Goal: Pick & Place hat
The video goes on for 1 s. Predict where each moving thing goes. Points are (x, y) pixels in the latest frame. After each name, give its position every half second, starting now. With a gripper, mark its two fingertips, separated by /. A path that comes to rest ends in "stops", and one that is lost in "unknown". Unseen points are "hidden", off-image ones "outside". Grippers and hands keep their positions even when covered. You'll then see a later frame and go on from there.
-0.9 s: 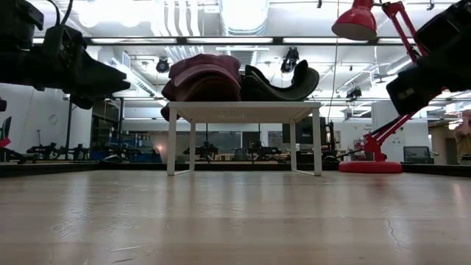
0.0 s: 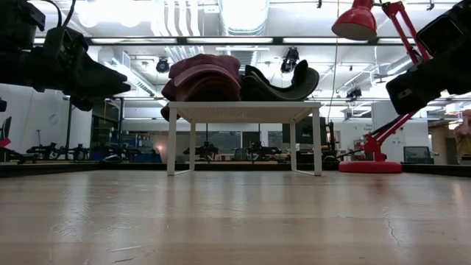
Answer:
robot's left gripper: (126, 91)/(125, 83) (126, 87)/(124, 78) (125, 73)/(123, 63)

